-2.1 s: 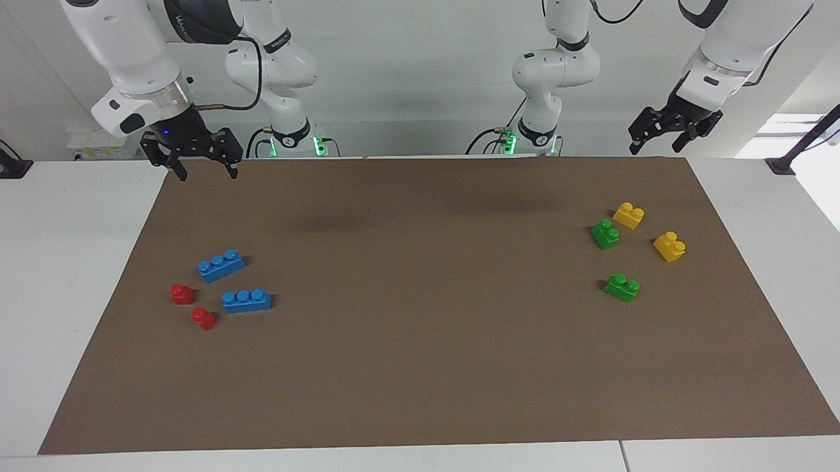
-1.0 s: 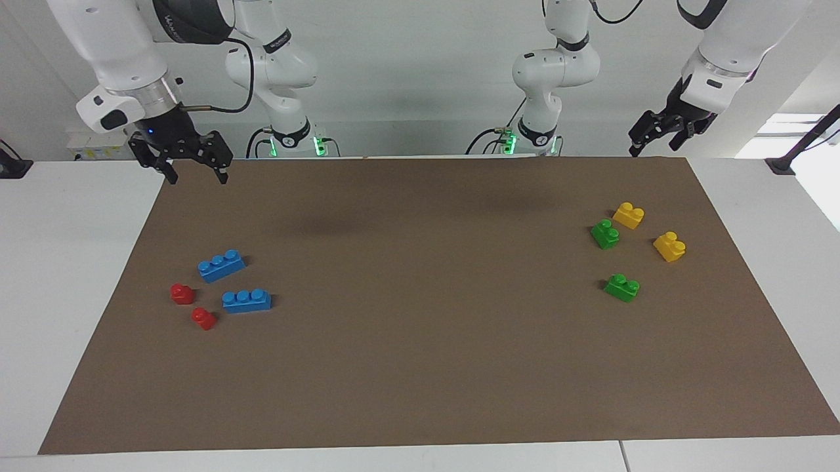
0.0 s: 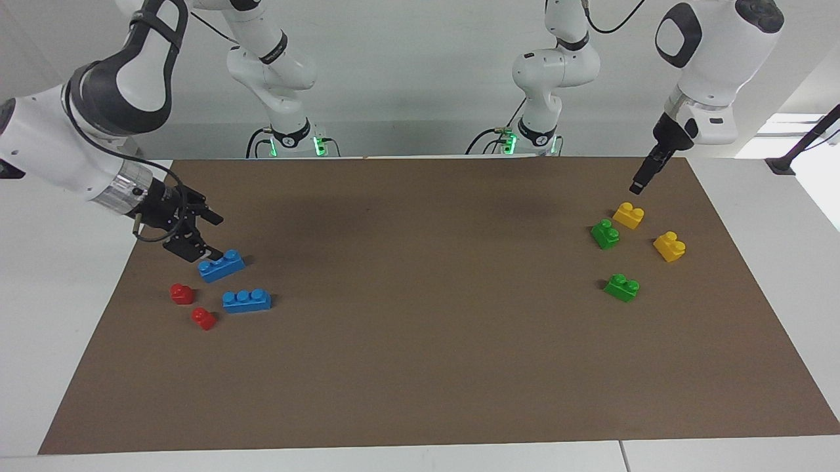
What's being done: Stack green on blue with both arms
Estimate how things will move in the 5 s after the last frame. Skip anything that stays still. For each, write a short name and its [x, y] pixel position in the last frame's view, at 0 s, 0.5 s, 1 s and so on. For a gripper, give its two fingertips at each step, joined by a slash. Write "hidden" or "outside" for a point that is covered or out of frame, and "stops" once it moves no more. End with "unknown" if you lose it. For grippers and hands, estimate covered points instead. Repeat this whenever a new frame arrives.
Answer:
robot's left gripper: [638, 188]/[655, 167] [631, 235]/[643, 210] [628, 264]/[639, 239] [629, 280]/[637, 256] [629, 295]/[637, 270] [630, 303]/[637, 278] [628, 305]/[634, 280] [627, 306]/[633, 281] [628, 306]/[632, 287] stops
robot's right gripper: [220, 224]/[220, 257] [231, 250]/[228, 286] [222, 266]/[216, 303] [224, 278]/[217, 315] [228, 286]/[221, 322] [233, 288]/[226, 323] [234, 291]/[227, 326] [236, 293]/[229, 327] [234, 294]/[227, 328] [236, 298]/[230, 326] [238, 307]/[236, 319]

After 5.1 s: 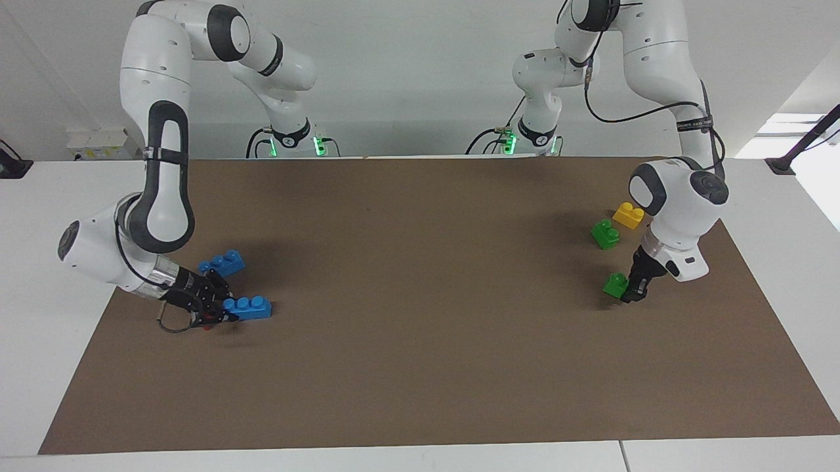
long blue brick: [247, 308] [256, 305] [278, 302] [340, 288] [413, 272] [424, 265] [425, 258] [425, 262] stops
green brick: [619, 286] [604, 257] [586, 240] [571, 229] [550, 218] [522, 219] [483, 222] [449, 232] [444, 239] [439, 249] [436, 249]
robot's left gripper: [629, 298]/[631, 288] [616, 274]/[616, 263] [596, 254]/[595, 242] [580, 232]/[578, 220] [562, 229]/[558, 217] [530, 231]/[526, 220] [488, 237]/[485, 226] [460, 244]/[458, 234] [452, 255]/[450, 245] [449, 261]/[448, 251] [446, 261]/[444, 251]
robot's right gripper: [239, 307]/[237, 319] [240, 307]/[239, 319] [279, 300]/[278, 313] [354, 273]/[353, 287] [409, 268]/[409, 281] [413, 259]/[413, 270] stops

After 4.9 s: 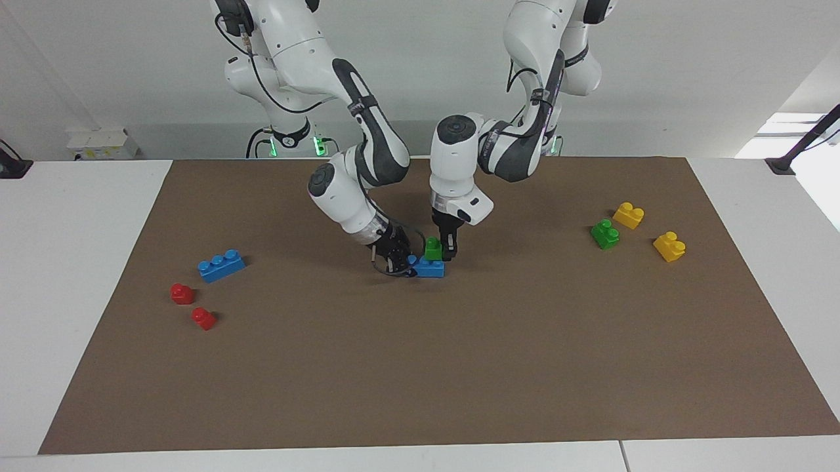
robot's left gripper: [448, 261]/[446, 251] [438, 260]/[437, 250] [442, 264]/[441, 254] [441, 269]/[440, 259] [444, 277]/[444, 255] [456, 281]/[455, 255] [488, 291]/[489, 264] [523, 298]/[529, 270] [561, 294]/[576, 267] [607, 264]/[631, 240] [641, 229]/[675, 213]
robot's right gripper: [415, 265]/[414, 276] [415, 265]/[414, 276] [415, 265]/[414, 276] [415, 265]/[415, 276] [415, 265]/[415, 276] [414, 265]/[413, 277] [413, 260]/[411, 284] [383, 262]/[378, 288] [356, 260]/[363, 286] [303, 273]/[328, 286] [268, 283]/[304, 286]

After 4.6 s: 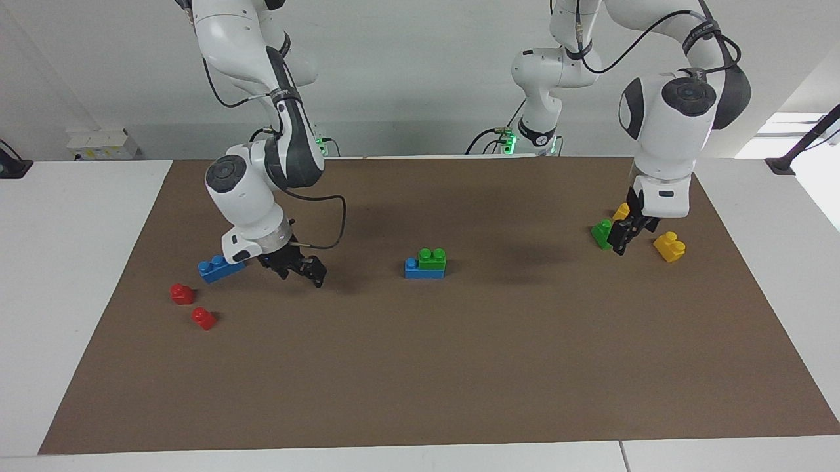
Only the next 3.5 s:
robot's left gripper: [616, 256]/[643, 234] [648, 219]/[684, 205] [642, 193]/[683, 186] [639, 177]/[682, 175] [640, 181]/[685, 179] stops
robot's right gripper: [289, 277]/[320, 286] [265, 284]/[302, 286] [230, 265]/[271, 268] [192, 226]/[237, 230] [185, 196]/[231, 200] [178, 187]/[223, 192] stops

